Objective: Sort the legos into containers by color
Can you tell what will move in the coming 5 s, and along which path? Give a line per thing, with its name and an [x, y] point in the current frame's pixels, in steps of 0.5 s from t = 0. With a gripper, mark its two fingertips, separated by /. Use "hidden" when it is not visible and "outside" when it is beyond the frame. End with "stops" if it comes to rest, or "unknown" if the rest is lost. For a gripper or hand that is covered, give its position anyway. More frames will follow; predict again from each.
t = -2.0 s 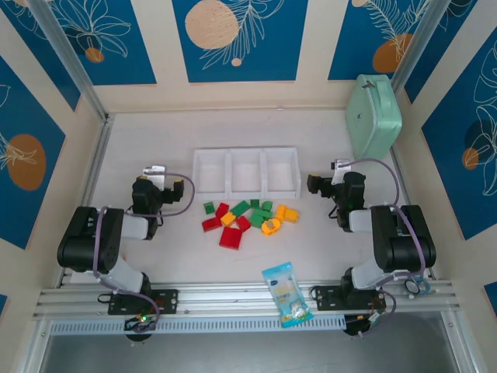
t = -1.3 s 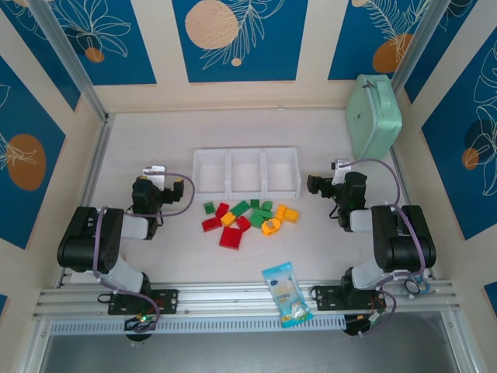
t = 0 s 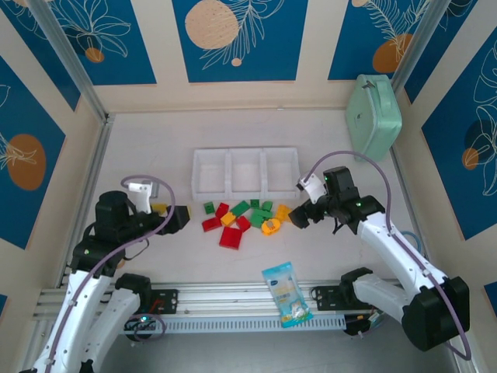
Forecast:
yellow square brick: [291, 215] [291, 215] hidden hidden hidden hidden [287, 160] hidden hidden [278, 170] [278, 170]
robot's right gripper: [293, 213]/[314, 196] [290, 230]/[302, 209] [289, 229]/[300, 209] [287, 225]/[296, 209] [289, 224]/[295, 213] [291, 224]/[294, 218] [288, 179]/[294, 174] [279, 164]/[285, 161] [274, 163]/[281, 161] [270, 159]/[286, 154] [294, 171]/[319, 183]

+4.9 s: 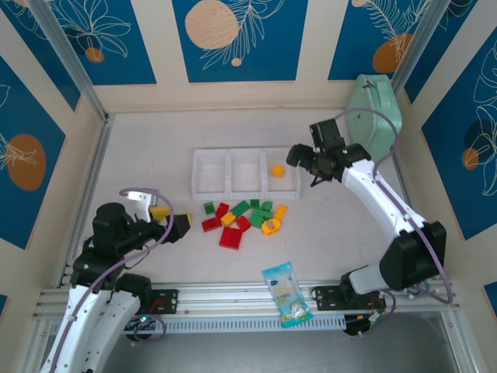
yellow oblong brick: [280, 212] [280, 212] [280, 213] [279, 215] [280, 217] [284, 219] [285, 216] [289, 190] [282, 168] [275, 178] hidden
robot's right gripper: [294, 160]/[318, 169] [285, 206]/[309, 217] [273, 200]/[294, 210] [282, 209]/[300, 219] [284, 212]/[299, 219] [288, 213]/[298, 217] [288, 207]/[297, 211] [293, 183]/[303, 186] [283, 154]/[291, 155] [272, 155]/[295, 156] [278, 173]/[304, 178]

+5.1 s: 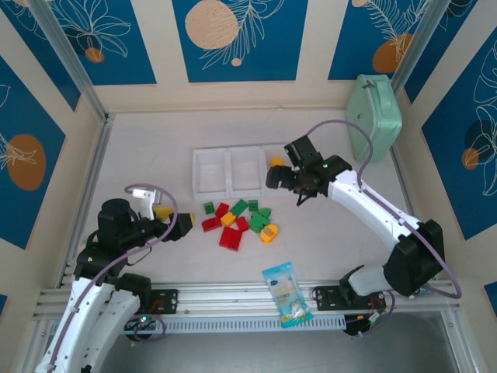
yellow round lego piece: [269, 233] [269, 233] [269, 233] [278, 235] [278, 231] [278, 205] [281, 165] [278, 168] stops
robot's left gripper: [173, 210]/[193, 214] [174, 210]/[194, 214] [174, 210]/[194, 214] [174, 210]/[194, 214] [174, 210]/[194, 214] [174, 211]/[194, 214] [174, 211]/[194, 214] [174, 211]/[194, 214] [177, 213]/[196, 215] [216, 229]/[239, 240] [248, 216]/[265, 230]
robot's right gripper: [274, 182]/[301, 187] [266, 226]/[290, 230] [263, 229]/[282, 232] [273, 232]/[288, 234] [274, 232]/[287, 233] [274, 198]/[287, 199] [277, 162]/[289, 162] [270, 161]/[290, 161] [278, 158]/[305, 159] [298, 185]/[325, 188] [311, 200]/[336, 205]

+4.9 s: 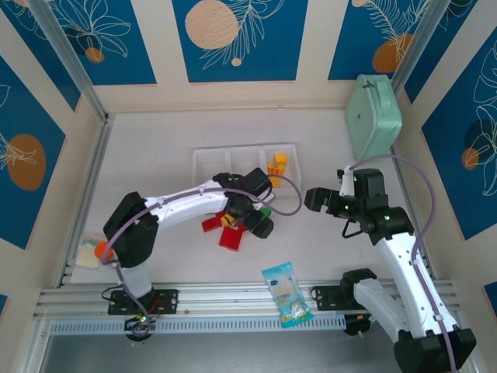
robot's left gripper: [246, 219]/[264, 233] [247, 217]/[261, 231] [251, 216]/[262, 228] [249, 220]/[258, 230] [245, 224]/[252, 231] [240, 201]/[248, 209] [240, 169]/[249, 176] [236, 166]/[248, 176] [221, 173]/[246, 183] [246, 217]/[274, 214] [251, 220]/[276, 211]
robot's right gripper: [310, 197]/[335, 202] [314, 201]/[339, 207] [315, 200]/[340, 207] [317, 201]/[342, 209] [317, 201]/[342, 208] [318, 200]/[343, 207] [322, 198]/[347, 205] [323, 198]/[349, 205] [321, 200]/[346, 206] [309, 206]/[334, 211] [316, 209]/[343, 210]

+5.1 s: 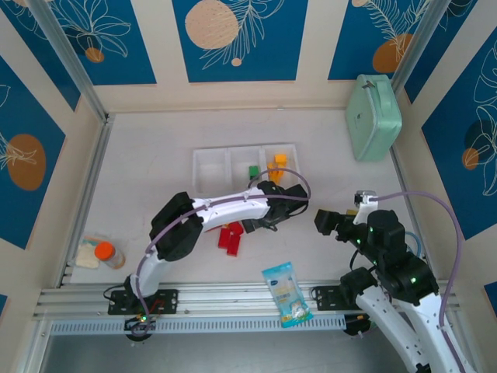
robot's left gripper: [250, 223]/[274, 214] [255, 228]/[270, 222] [255, 227]/[262, 224] [260, 217]/[266, 216] [248, 181]/[254, 180] [246, 173]/[251, 173] [239, 175]/[247, 175] [238, 175]/[255, 174] [246, 189]/[273, 193] [260, 204]/[282, 213] [265, 203]/[284, 213]
robot's right gripper: [320, 209]/[348, 211] [317, 213]/[343, 212] [314, 215]/[341, 213] [311, 216]/[339, 214] [314, 214]/[342, 213] [315, 214]/[343, 213] [315, 219]/[343, 217] [323, 225]/[350, 222] [309, 231]/[337, 224] [299, 221]/[324, 221] [293, 224]/[312, 227]

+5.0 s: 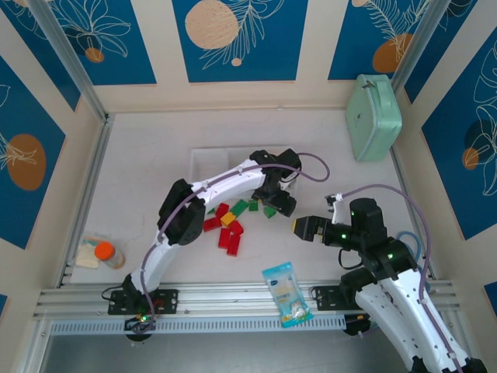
green rounded brick: [269, 211] [269, 211] [269, 211] [269, 211] hidden hidden [241, 166] stops
robot's left gripper: [265, 203]/[284, 213] [263, 208]/[279, 218] [265, 211]/[274, 217] [265, 213]/[271, 217] [258, 190]/[265, 193] [230, 159]/[238, 160] [234, 160]/[245, 161] [226, 159]/[252, 162] [221, 191]/[249, 198] [228, 233]/[250, 240] [234, 243]/[253, 246]

